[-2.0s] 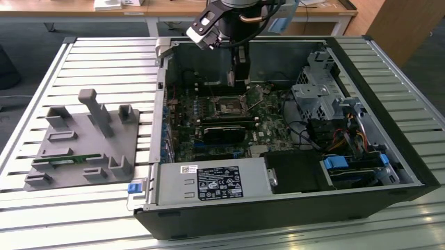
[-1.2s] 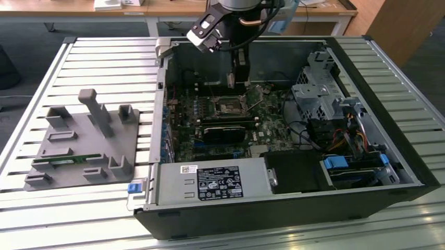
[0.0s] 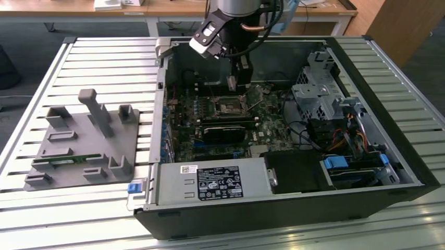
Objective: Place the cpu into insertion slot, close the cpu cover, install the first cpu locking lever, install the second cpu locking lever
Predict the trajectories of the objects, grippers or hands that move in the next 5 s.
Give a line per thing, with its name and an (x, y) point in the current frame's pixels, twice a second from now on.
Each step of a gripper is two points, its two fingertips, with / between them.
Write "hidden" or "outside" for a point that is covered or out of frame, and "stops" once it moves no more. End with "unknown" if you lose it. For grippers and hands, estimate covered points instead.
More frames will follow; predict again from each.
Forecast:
square silver CPU: (238, 83) (238, 84) (238, 84) (236, 87) (236, 89) (235, 91) (235, 92) (234, 94) (234, 96) stops
gripper: (240, 95)/(236, 82) (240, 95)/(236, 82) (239, 97)/(235, 84) (238, 98)/(234, 86) (237, 100)/(233, 88) (236, 103)/(233, 90) (235, 105)/(232, 92) (235, 106)/(232, 94) (234, 108)/(232, 96) stops

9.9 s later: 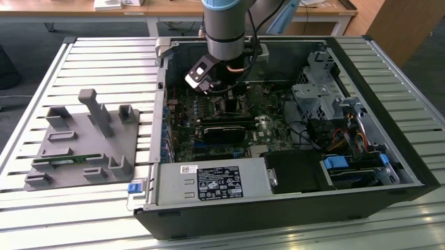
gripper: (229, 117)/(227, 104) (229, 118)/(227, 103) (229, 117)/(227, 104) (229, 117)/(228, 105) (229, 117)/(227, 104) (230, 117)/(227, 102) (230, 115)/(228, 101) (230, 113)/(228, 104) (229, 109)/(228, 106) (229, 107)/(229, 107) (229, 106)/(229, 105)

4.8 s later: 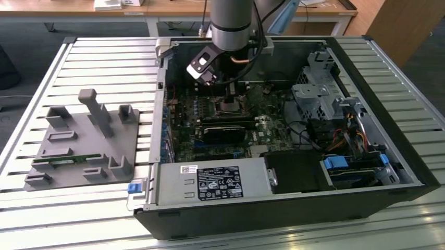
gripper: (229, 106)/(229, 106) (228, 105)/(228, 105) (228, 104)/(228, 104) (229, 103)/(229, 103) (229, 101)/(229, 101) (229, 98)/(229, 98) (229, 95)/(229, 95) (229, 94)/(229, 94) (230, 97)/(230, 97) (234, 97)/(234, 97) (240, 97)/(240, 97)

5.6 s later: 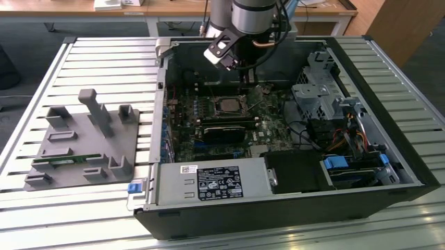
gripper: (243, 97)/(243, 97) (244, 96)/(244, 96) (247, 96)/(247, 96) (248, 96)/(248, 95) (248, 95)/(248, 95) (251, 95)/(251, 95) (255, 95)/(255, 95) (256, 95)/(256, 95) (258, 94)/(258, 94) stops

